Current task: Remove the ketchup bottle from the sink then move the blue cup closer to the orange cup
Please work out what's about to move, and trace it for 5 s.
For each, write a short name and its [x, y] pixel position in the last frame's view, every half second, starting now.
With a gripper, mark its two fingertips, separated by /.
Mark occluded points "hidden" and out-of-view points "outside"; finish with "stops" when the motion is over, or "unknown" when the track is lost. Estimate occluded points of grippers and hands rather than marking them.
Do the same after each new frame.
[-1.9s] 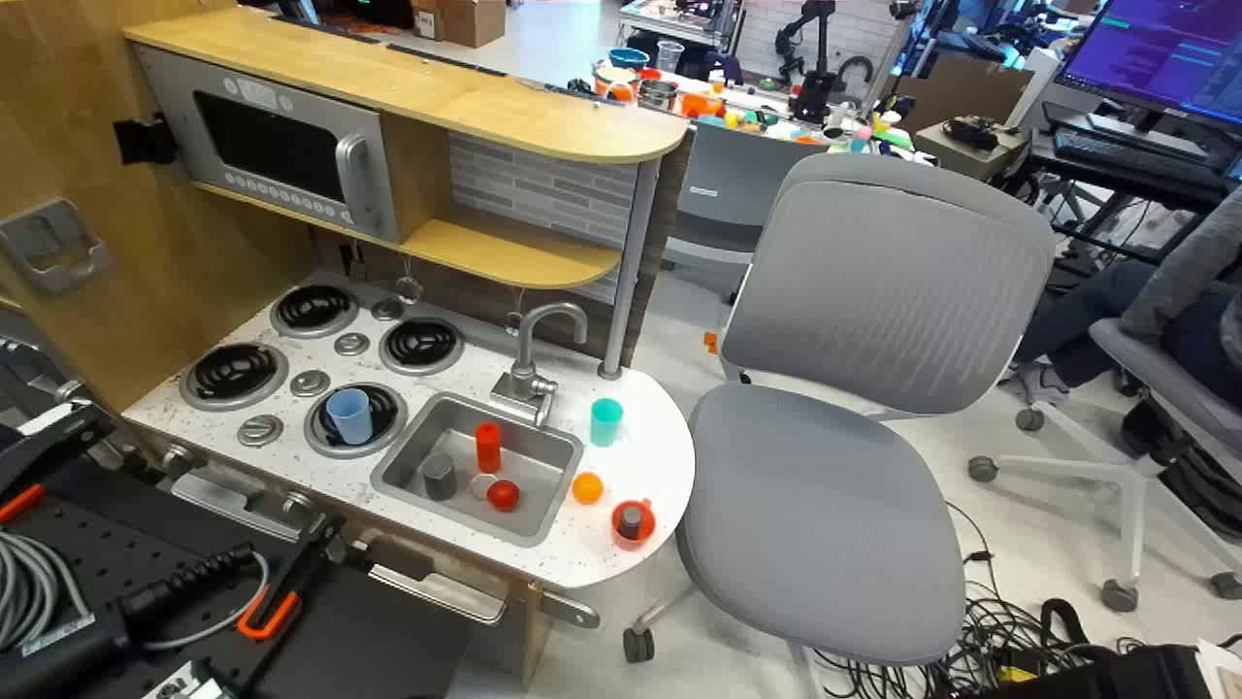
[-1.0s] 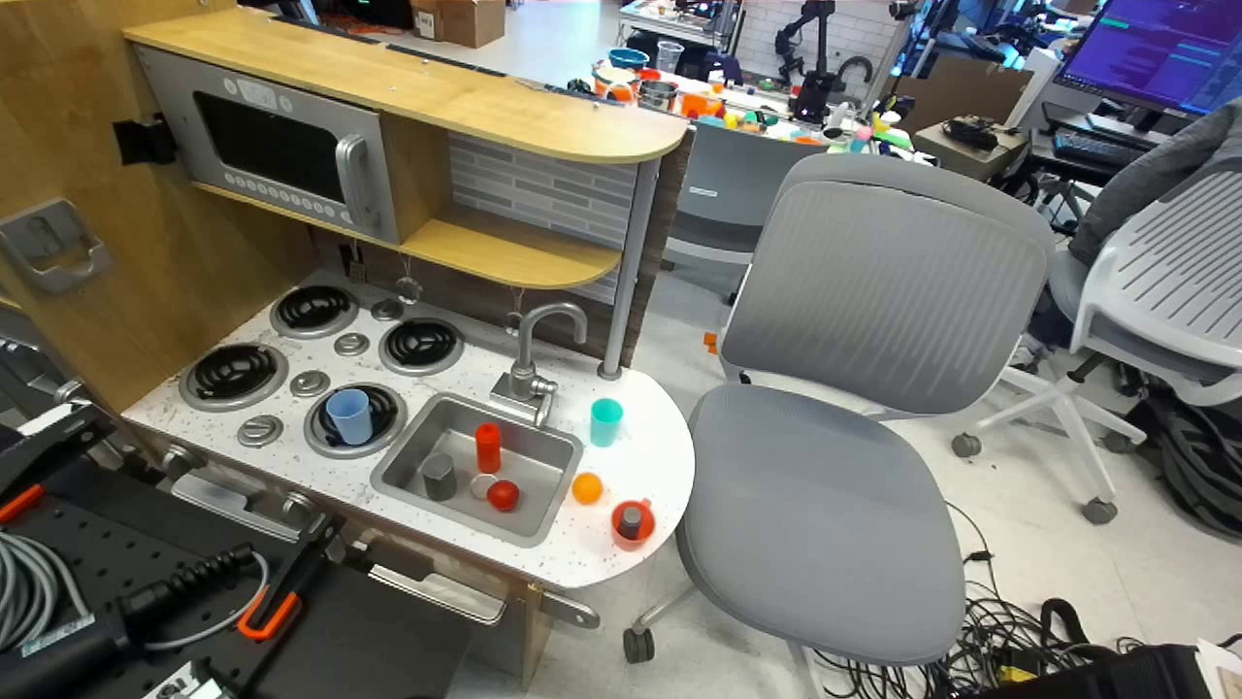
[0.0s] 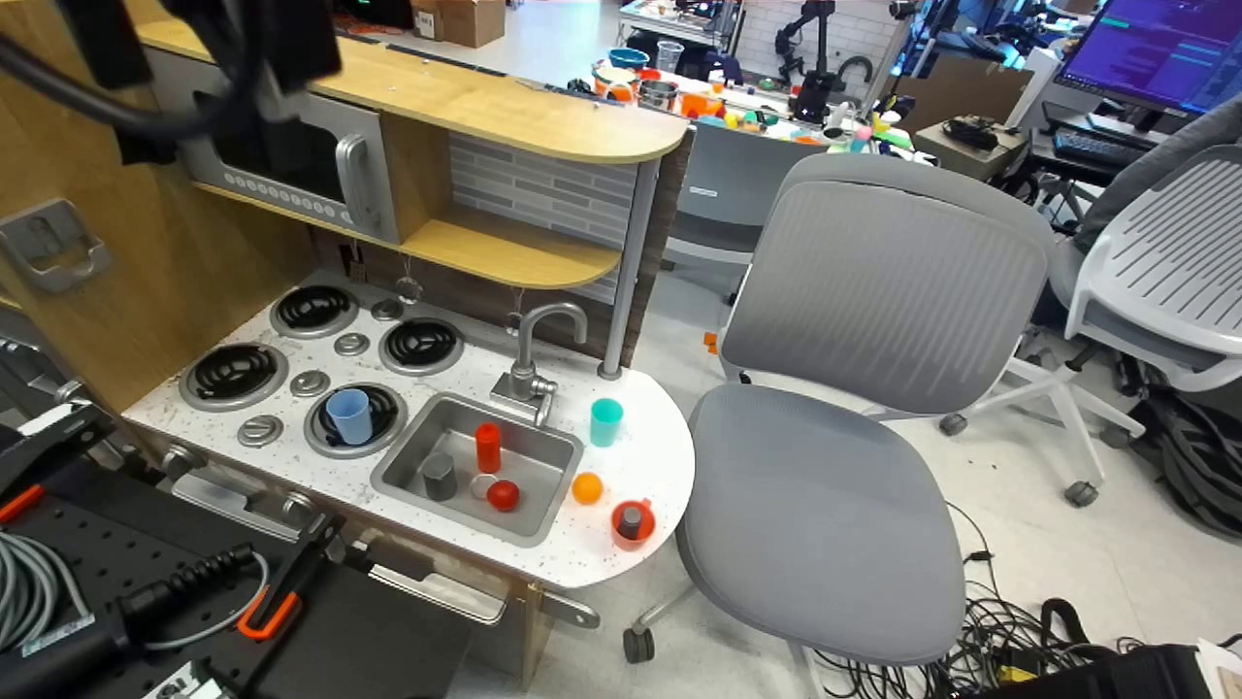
red ketchup bottle: [487, 447] [487, 447] [487, 447] [487, 447] [487, 447] [487, 447] [487, 447] [494, 448] [502, 450] [510, 460] [524, 491]
gripper: [286, 167]/[144, 94] [463, 336]/[369, 287] [526, 418]/[453, 384] [566, 440]/[504, 421] [549, 436]/[489, 421] [519, 442]/[459, 431] [513, 441]/[454, 437] [515, 442]/[477, 442] [519, 437]/[496, 437] [515, 450]/[490, 447] [543, 486]/[516, 478]

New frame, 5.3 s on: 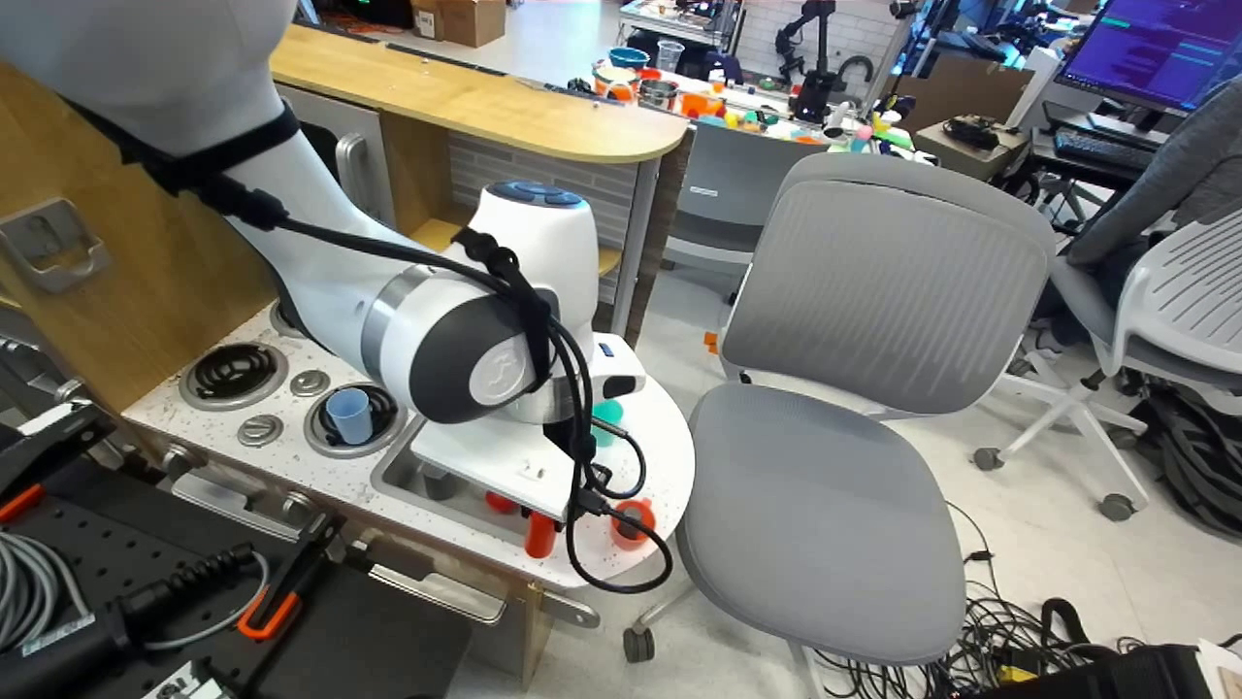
red ketchup bottle: [541, 528] [558, 526] [574, 523] [579, 528] stops
gripper: [561, 524]/[532, 512] [584, 519]/[557, 507] [606, 522]/[580, 510] [590, 523]/[564, 512] [597, 531]/[558, 515] [614, 521]/[549, 492] [599, 483]/[537, 442] [643, 447]/[583, 400] [657, 442]/[601, 400] [659, 440]/[607, 400] [655, 452]/[606, 416]

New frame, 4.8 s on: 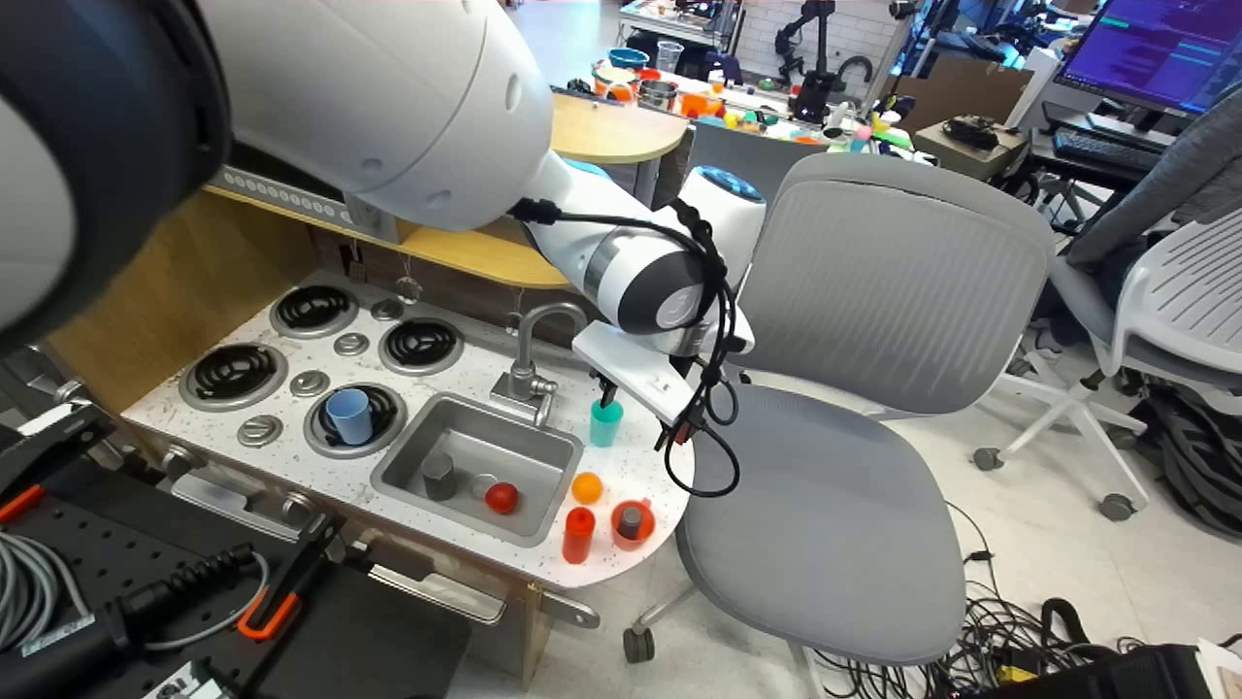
teal blue cup: [605, 421] [605, 421] [605, 421] [605, 421] [607, 422] [614, 426] [620, 430] [640, 441] [648, 462] [636, 469] [631, 462]
gripper: [659, 447]/[609, 409] [655, 442]/[606, 410] [662, 425]/[610, 396] [662, 435]/[610, 406] [659, 438]/[608, 410] [642, 440]/[616, 425] [633, 432]/[631, 431] [656, 442]/[654, 441] [666, 468]/[665, 467] [653, 474]/[652, 474] [657, 470]/[635, 456]

